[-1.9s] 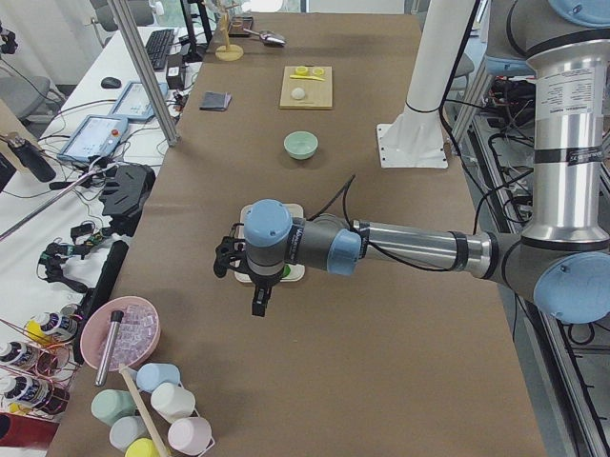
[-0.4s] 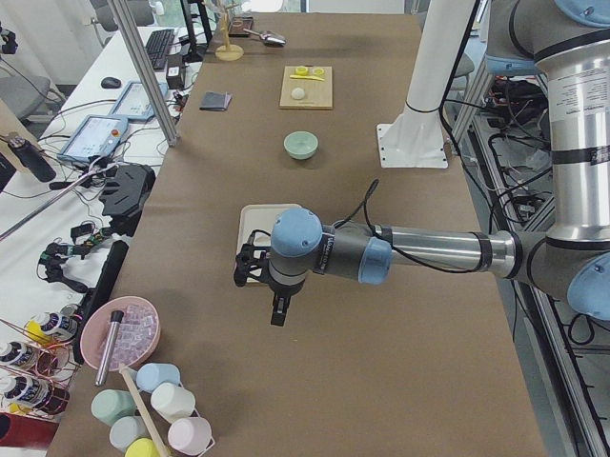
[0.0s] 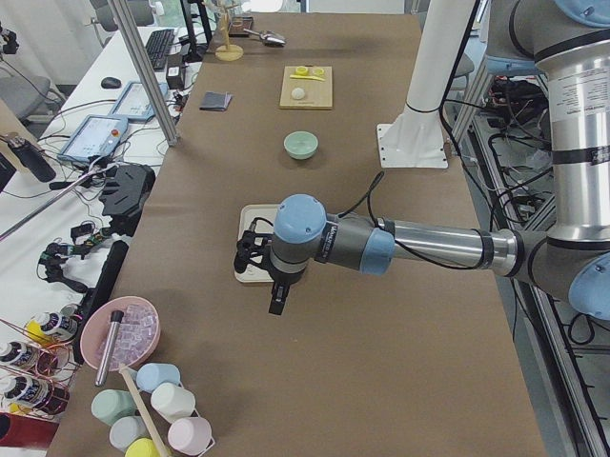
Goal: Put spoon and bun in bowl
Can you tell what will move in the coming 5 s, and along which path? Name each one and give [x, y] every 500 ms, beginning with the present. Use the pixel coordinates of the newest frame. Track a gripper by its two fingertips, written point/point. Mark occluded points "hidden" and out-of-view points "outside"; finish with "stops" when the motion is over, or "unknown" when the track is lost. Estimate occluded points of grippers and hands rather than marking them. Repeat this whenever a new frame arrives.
white spoon: hidden hidden hidden hidden [279, 231] [279, 231] [279, 220] [286, 174] [289, 160] [291, 153] [293, 147]
left gripper: [274, 314]/[276, 310] [266, 287]/[267, 283] [264, 268]/[264, 264] [264, 256]/[263, 251] [265, 244]/[262, 238] [267, 240]/[265, 236] [270, 222]/[267, 219] [279, 175]/[276, 173] [282, 162]/[279, 158] [284, 155]/[282, 152] [286, 149]/[284, 145]
right gripper: outside outside outside outside [293, 64]/[294, 61] [293, 65]/[294, 62] [293, 66]/[294, 63] [295, 71]/[296, 68] [296, 78]/[297, 75] [296, 85]/[297, 81] [296, 92]/[297, 88]

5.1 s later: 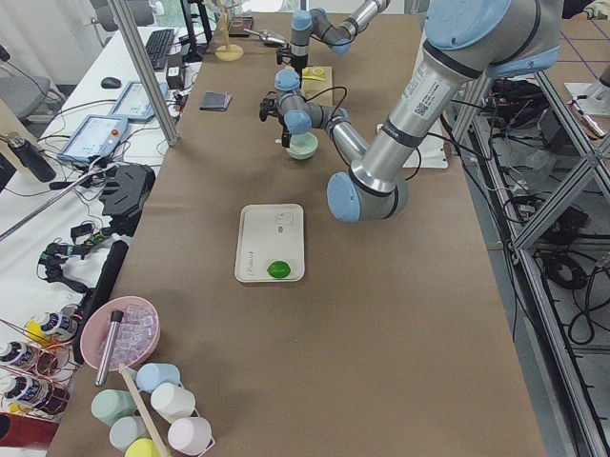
white round bun: hidden hidden [298, 97] [303, 120] [307, 141] stops
left gripper: [286, 148]/[285, 144] [279, 154]/[279, 150] [272, 161]/[273, 158] [265, 183]/[266, 179] [258, 203]/[260, 197] [256, 205]/[259, 200] [251, 240]/[254, 235] [251, 276]/[254, 272] [252, 305]/[256, 300] [249, 305]/[252, 300] [246, 305]/[249, 300]
right gripper: [296, 93]/[297, 89] [295, 96]/[297, 92] [295, 99]/[297, 95] [297, 118]/[299, 114] [298, 133]/[300, 129] [299, 120]/[300, 116] [284, 76]/[285, 73] [279, 45]/[281, 42] [281, 26]/[283, 23] [283, 24]/[284, 21] [285, 22]/[286, 19]

